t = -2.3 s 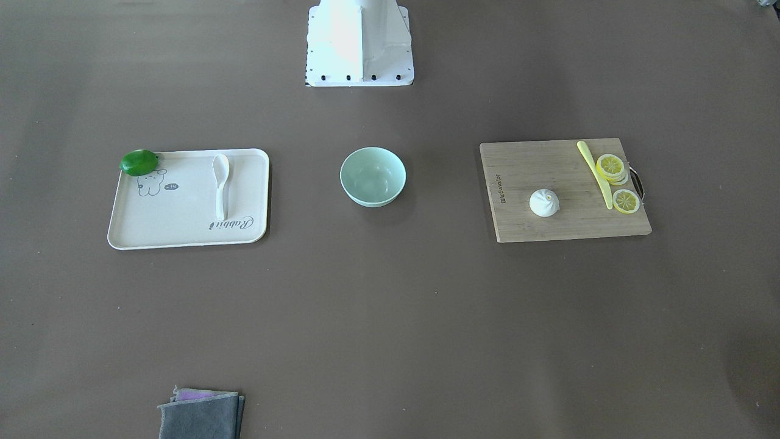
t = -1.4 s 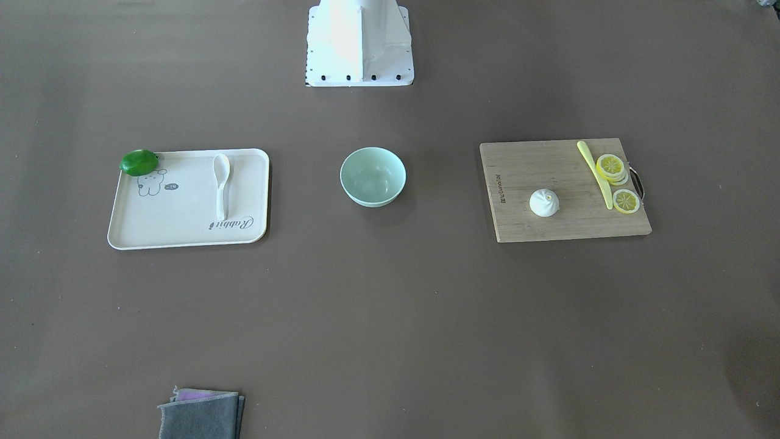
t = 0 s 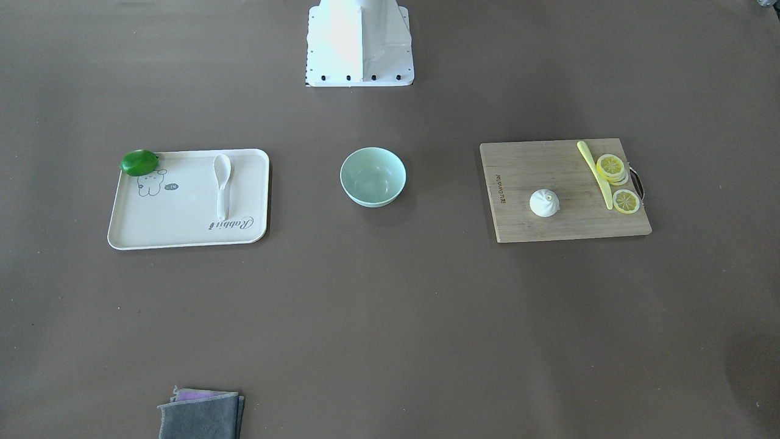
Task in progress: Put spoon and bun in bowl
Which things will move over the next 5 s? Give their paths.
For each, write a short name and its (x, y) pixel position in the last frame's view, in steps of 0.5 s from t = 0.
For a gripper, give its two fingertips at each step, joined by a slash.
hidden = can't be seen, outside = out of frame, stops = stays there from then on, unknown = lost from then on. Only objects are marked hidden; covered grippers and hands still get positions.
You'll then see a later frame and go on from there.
white spoon: (221, 184) (221, 184) (221, 184) (221, 184) (221, 184) (223, 185) (224, 185) (245, 184) (277, 184) (315, 185) (352, 187)
robot's left gripper: outside outside outside/(730, 168) (767, 190)/(715, 169) (766, 189)/(713, 166) (766, 189)/(713, 167) (766, 189)/(714, 167) (765, 189)/(713, 167) (763, 189)/(711, 167) (762, 189)/(710, 167) (756, 190)/(705, 167)
robot's right gripper: outside outside (113, 158)/(59, 168) (207, 165)/(162, 171) (233, 178)/(204, 182) (234, 188)/(211, 191) (230, 195)/(217, 197) (261, 194)/(254, 194) (338, 189)/(331, 186) (368, 189)/(362, 186) (373, 186)/(349, 175)

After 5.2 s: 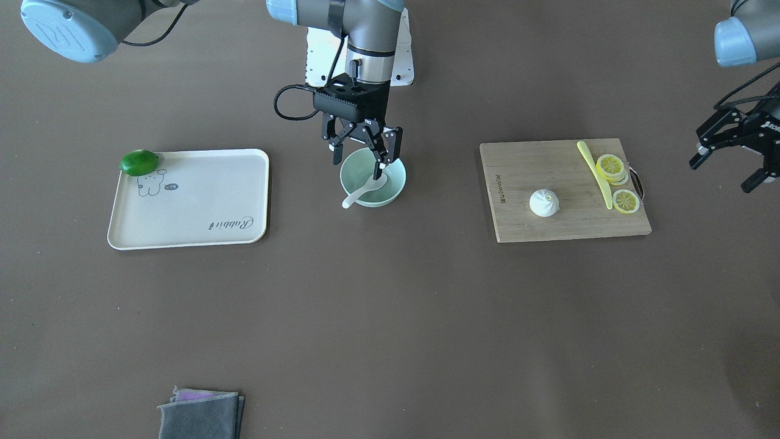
white bun: (544, 202) (544, 202) (544, 202) (506, 196) (459, 187) (414, 179) (400, 174) (386, 169) stops
robot's left gripper: (735, 192)/(686, 170) (633, 205)/(590, 190) (579, 203)/(542, 191) (551, 201)/(532, 194) (503, 194)/(497, 192) (421, 172)/(417, 170) (390, 159)/(378, 152) (432, 172)/(395, 153) (583, 203)/(542, 181) (774, 203)/(719, 179) outside
robot's right gripper: (374, 177)/(335, 163) (290, 166)/(238, 161) (190, 182)/(132, 188) (167, 193)/(111, 203) (164, 194)/(107, 204) (145, 198)/(88, 209) (125, 202)/(68, 212) (63, 202)/(3, 211) outside outside outside

